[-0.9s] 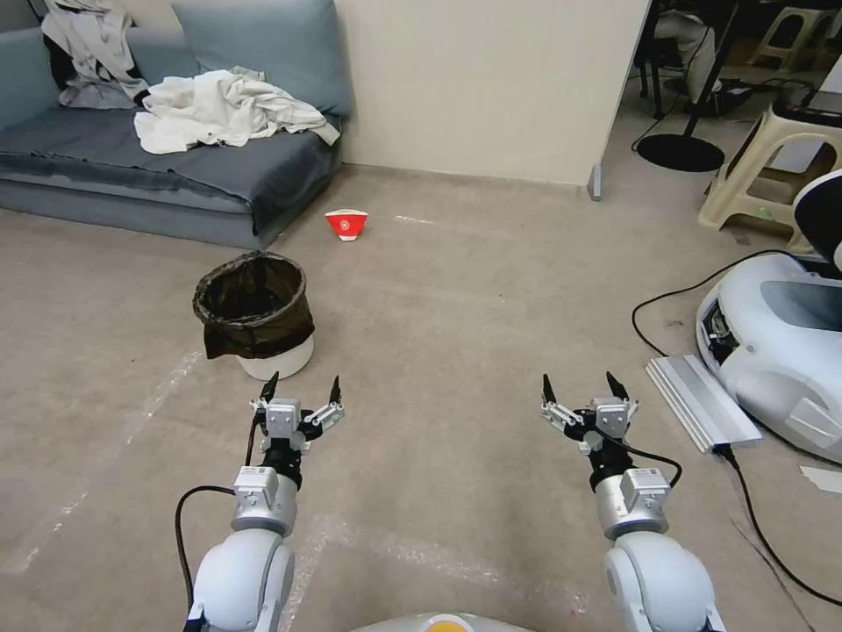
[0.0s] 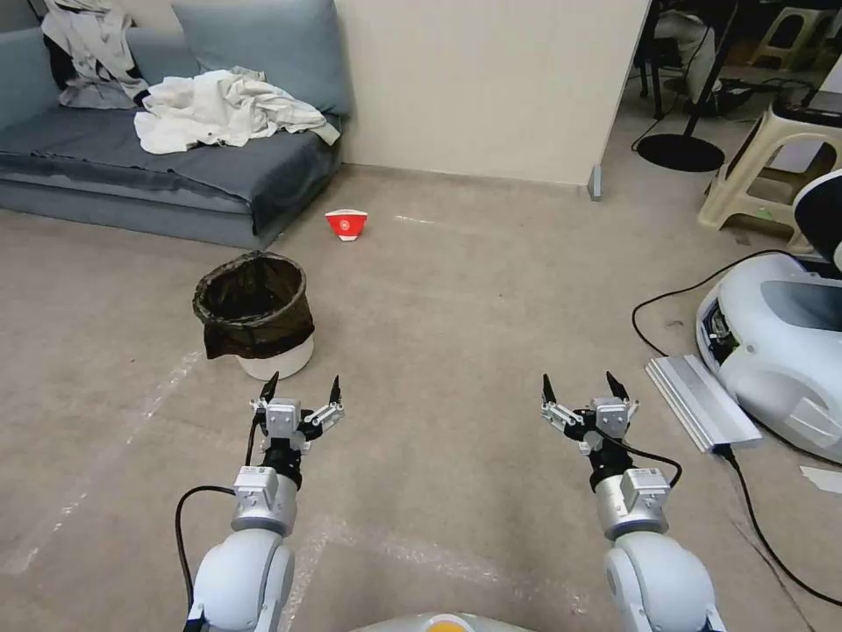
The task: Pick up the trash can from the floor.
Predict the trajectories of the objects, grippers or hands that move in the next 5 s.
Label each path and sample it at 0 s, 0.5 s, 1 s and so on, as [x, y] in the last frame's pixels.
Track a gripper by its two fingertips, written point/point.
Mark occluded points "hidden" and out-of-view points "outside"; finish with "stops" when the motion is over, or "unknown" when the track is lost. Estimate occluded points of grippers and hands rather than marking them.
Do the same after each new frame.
white trash can with black liner: [258, 316] [258, 316] [258, 316] [260, 315] [278, 310] [325, 300] [369, 293] [385, 293] [384, 311] [381, 339] [379, 368]
robot's left gripper: [280, 373]/[340, 376] [240, 373]/[312, 373] [220, 380]/[296, 379] [220, 377]/[296, 377] [225, 377]/[301, 378] [228, 379]/[304, 381] [229, 380]/[304, 382] [223, 379]/[299, 379] [219, 375]/[295, 374] [213, 359]/[290, 358] [217, 351]/[291, 350]
robot's right gripper: [607, 369]/[545, 371] [613, 366]/[544, 361] [622, 365]/[553, 362] [625, 372]/[556, 370] [628, 374]/[559, 370] [628, 376]/[559, 371] [627, 376]/[559, 371] [626, 376]/[558, 371] [621, 377]/[554, 372] stops

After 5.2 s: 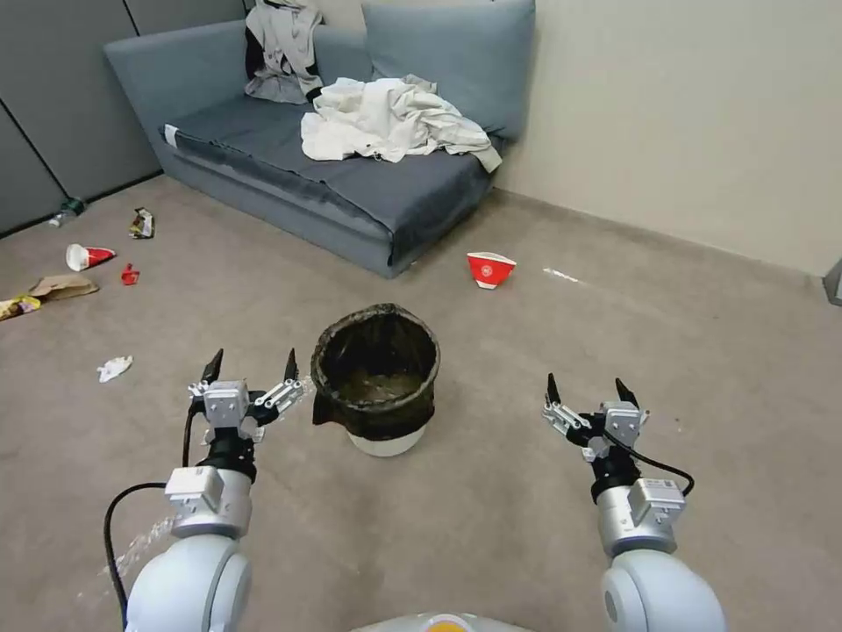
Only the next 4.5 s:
white trash can with black liner: [378, 379] [376, 379] [376, 379] [376, 379] [376, 379] [376, 373] [376, 359] [378, 357] [382, 377] [383, 384]
robot's left gripper: [223, 351]/[295, 349] [253, 344]/[312, 341] [285, 337]/[337, 334] [300, 358]/[348, 352] [314, 362]/[344, 357] [324, 357]/[329, 356] [324, 340]/[326, 339] [318, 331]/[321, 331] [323, 354]/[326, 354] [320, 365]/[323, 365]

